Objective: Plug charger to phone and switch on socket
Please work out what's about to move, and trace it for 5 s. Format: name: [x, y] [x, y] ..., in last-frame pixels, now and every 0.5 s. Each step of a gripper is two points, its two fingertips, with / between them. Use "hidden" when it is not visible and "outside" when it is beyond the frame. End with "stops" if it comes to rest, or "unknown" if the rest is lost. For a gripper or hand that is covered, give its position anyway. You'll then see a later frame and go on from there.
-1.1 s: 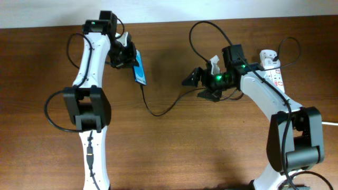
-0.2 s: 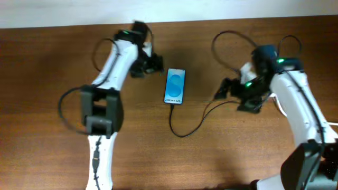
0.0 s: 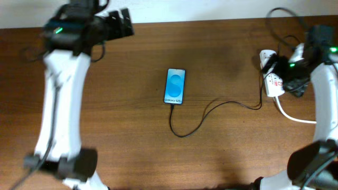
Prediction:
robot's left gripper: [104, 33]/[132, 26] [78, 40]/[111, 32] [78, 40]/[111, 32] [78, 44]/[111, 36] stops
robot's right gripper: [259, 72]/[281, 88] [290, 74]/[309, 90] [279, 69]/[295, 85] [278, 70]/[294, 85] [278, 70]/[294, 85] [281, 70]/[296, 87] [278, 69]/[295, 84] [277, 69]/[294, 85] [267, 78]/[285, 93] [271, 114]/[299, 131] [250, 132]/[275, 148]

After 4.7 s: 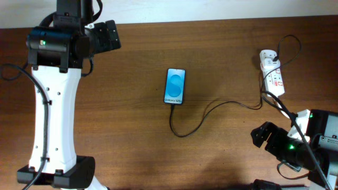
robot's left gripper: [79, 44]/[111, 36] [79, 44]/[111, 36] [79, 44]/[111, 36] [79, 44]/[111, 36] [79, 44]/[111, 36] [79, 44]/[111, 36] [79, 54]/[112, 47] [76, 123]/[106, 115] [97, 118]/[125, 122] [89, 122]/[116, 120] [88, 122]/[116, 121]
robot's right gripper: [253, 133]/[278, 149] [251, 134]/[277, 147] [234, 133]/[261, 125] [233, 114]/[262, 106] [238, 114]/[265, 112] stops

